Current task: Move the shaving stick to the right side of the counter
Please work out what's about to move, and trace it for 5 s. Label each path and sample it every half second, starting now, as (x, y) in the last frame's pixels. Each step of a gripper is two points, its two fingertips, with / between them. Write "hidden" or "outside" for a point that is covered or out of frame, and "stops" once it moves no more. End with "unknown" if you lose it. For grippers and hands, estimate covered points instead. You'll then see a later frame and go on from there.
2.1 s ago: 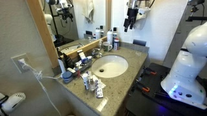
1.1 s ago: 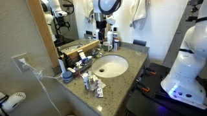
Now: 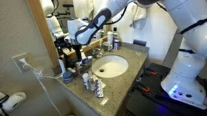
shaving razor: (81, 65) (81, 65) (81, 65) (81, 65) (81, 65) (81, 65) (81, 65) (81, 65) (81, 65) (81, 64) (80, 61)
gripper: (77, 55)/(80, 61) (77, 57)/(80, 63) (79, 59)/(82, 64) (81, 61)/(83, 67) (81, 62)/(83, 67) (81, 63)/(81, 67) (79, 63)/(79, 68) (79, 65)/(78, 68) (79, 66)/(79, 67) (79, 66)/(79, 66) (75, 61)/(75, 62)

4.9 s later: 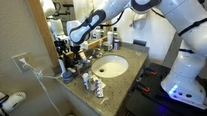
shaving razor: (80, 63) (79, 56) (90, 48) (103, 42) (117, 41) (128, 40) (131, 44) (133, 49) (134, 54) (135, 55) (136, 55)
gripper: (77, 63)/(76, 64) (74, 58)/(74, 59) (84, 49)/(84, 50) (101, 40)/(100, 41) (117, 37)/(116, 38) (125, 39)/(124, 39) (128, 42)/(127, 43) (130, 47)/(129, 48) (130, 52)/(129, 53) (132, 54)/(131, 54) (134, 54)/(133, 54)

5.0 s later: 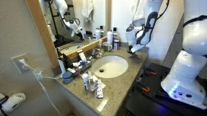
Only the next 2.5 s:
gripper: (134, 54)/(133, 54) (135, 52)/(132, 53) (136, 50)/(129, 54) (134, 46)/(127, 50) (123, 38)/(117, 43) (110, 32)/(105, 37)

